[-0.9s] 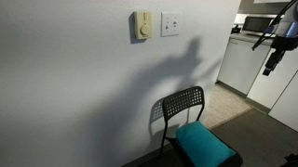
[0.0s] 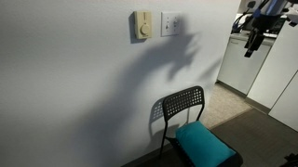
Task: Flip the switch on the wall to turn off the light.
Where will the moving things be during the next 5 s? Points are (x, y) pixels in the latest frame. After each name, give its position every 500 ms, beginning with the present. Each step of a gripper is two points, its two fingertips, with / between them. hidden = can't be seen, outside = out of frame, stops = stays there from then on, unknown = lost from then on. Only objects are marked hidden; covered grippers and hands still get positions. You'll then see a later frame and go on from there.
black robot gripper: (247, 57)/(245, 47) (244, 55)/(241, 45) (234, 50)/(227, 39) (226, 48)/(215, 37) (220, 45)/(209, 32) (206, 37)/(197, 23) (194, 34)/(186, 20) (185, 33)/(178, 19) (183, 36)/(176, 22) (191, 44)/(183, 33) (196, 46)/(186, 37)

